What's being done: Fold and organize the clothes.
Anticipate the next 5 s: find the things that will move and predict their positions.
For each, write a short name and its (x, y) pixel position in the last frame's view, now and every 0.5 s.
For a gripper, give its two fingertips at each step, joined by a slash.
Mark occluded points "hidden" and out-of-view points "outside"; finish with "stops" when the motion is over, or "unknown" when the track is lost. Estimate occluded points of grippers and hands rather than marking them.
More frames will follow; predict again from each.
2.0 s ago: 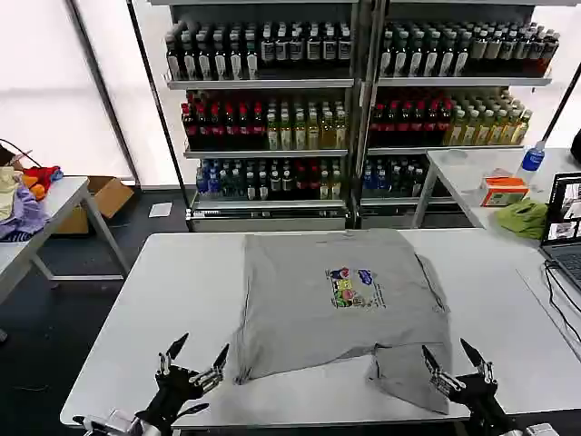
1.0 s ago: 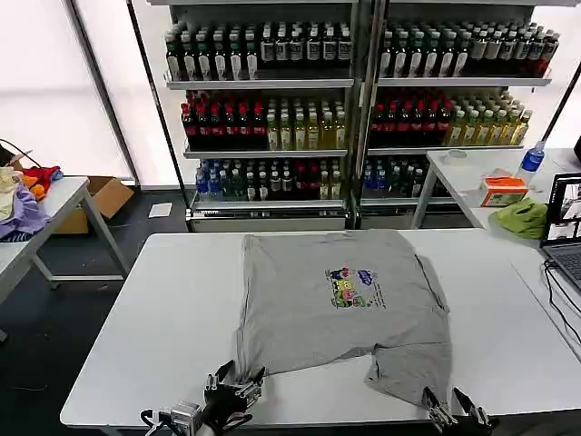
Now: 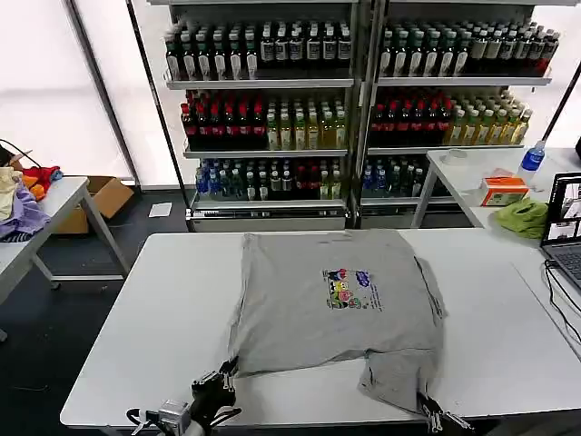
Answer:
gray printed shirt: (341, 311) (325, 317) (319, 305) (319, 298) (319, 294) (320, 290) (319, 292) (319, 295) (319, 297) (315, 314) (312, 331)
robot's left gripper: (236, 359)/(236, 359) (212, 371)/(212, 371) (209, 335)/(209, 335) (209, 308)/(229, 311) (197, 294)/(223, 296) (207, 327)/(235, 331) (227, 336)/(227, 336) (223, 334)/(223, 334) (215, 338)/(216, 338) (198, 379)/(198, 379) (171, 380)/(207, 387)
robot's right gripper: (416, 393)/(416, 393) (406, 381)/(406, 381) (417, 311)/(417, 311) (400, 276)/(418, 275) (393, 278)/(422, 276) (406, 308)/(426, 307) (406, 322)/(406, 322) (404, 325)/(404, 325) (412, 338)/(412, 338) (418, 378)/(418, 378) (408, 356)/(441, 354)

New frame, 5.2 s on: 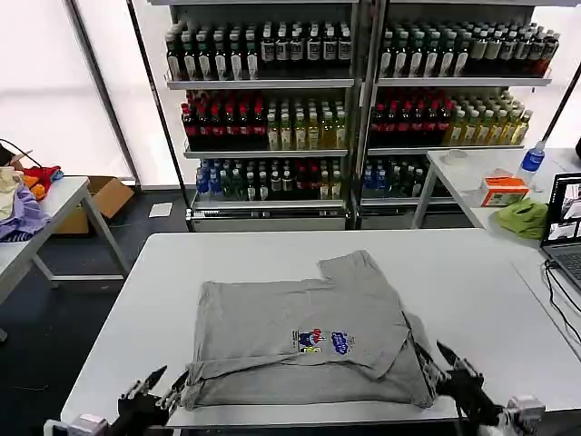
gray printed shirt: (310, 338) (310, 338) (310, 338) (310, 338) (310, 338) (310, 337) (310, 336) (310, 342) (310, 353) (310, 363) (301, 365)
robot's left gripper: (160, 363)/(196, 371) (172, 326)/(201, 337) (190, 289)/(214, 297) (199, 278)/(222, 285) (216, 290)/(217, 290) (217, 284)/(218, 285) (209, 272)/(209, 272) (198, 315)/(198, 315) (171, 343)/(201, 354) (166, 350)/(200, 355) (190, 370)/(210, 367)
robot's right gripper: (408, 324)/(440, 320) (390, 266)/(416, 258) (371, 255)/(393, 248) (360, 263)/(374, 259) (360, 262)/(360, 262) (360, 256)/(360, 256) (372, 248)/(372, 248) (399, 295)/(399, 295) (398, 323)/(427, 321) (416, 309)/(447, 304) (422, 311)/(454, 306)

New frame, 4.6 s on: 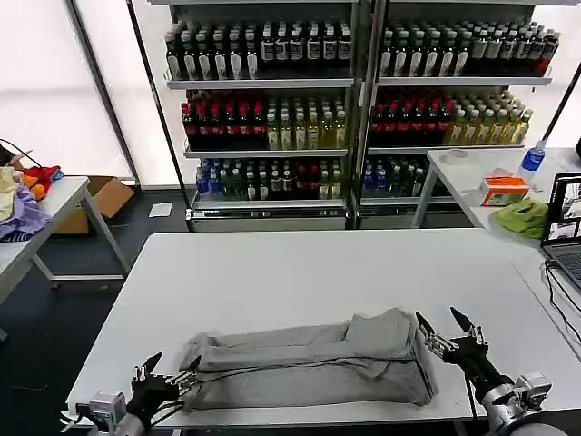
gray printed shirt: (310, 365) (298, 364) (286, 364) (264, 362) (197, 353) (196, 355) (212, 358) (218, 360) (219, 360) (220, 360) (224, 360)
robot's left gripper: (168, 353)/(202, 355) (200, 372)/(208, 371) (213, 371)/(215, 371) (149, 342)/(150, 342) (73, 298)/(75, 298) (184, 306)/(185, 306) (228, 335)/(260, 339) (212, 314)/(248, 317) (155, 316)/(191, 318) (174, 341)/(181, 342) (188, 349)/(189, 349)

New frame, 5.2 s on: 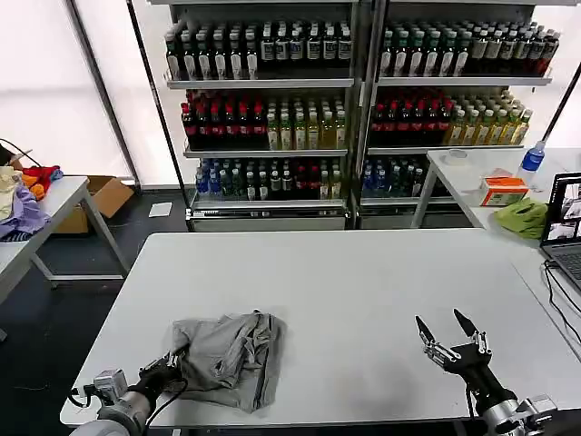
gray printed shirt: (226, 360) (123, 335) (120, 325) (221, 332) (264, 334) (280, 333) (297, 331) (312, 330) (327, 329) (340, 329) (340, 329)
robot's left gripper: (187, 346)/(188, 346) (89, 310)/(91, 310) (109, 293)/(111, 293) (245, 324)/(269, 318) (289, 305)/(314, 297) (238, 284)/(261, 274) (217, 278)/(241, 267) (214, 279)/(237, 268) (211, 279)/(235, 269) (210, 281)/(234, 270) (209, 283)/(235, 275)
robot's right gripper: (417, 313)/(450, 307) (416, 309)/(449, 304) (414, 315)/(447, 310) (402, 319)/(435, 313) (354, 322)/(382, 319) (300, 333)/(300, 333) (311, 318)/(311, 318) (361, 314)/(387, 313) (369, 293)/(399, 288) (343, 314)/(371, 309) (393, 276)/(425, 273)

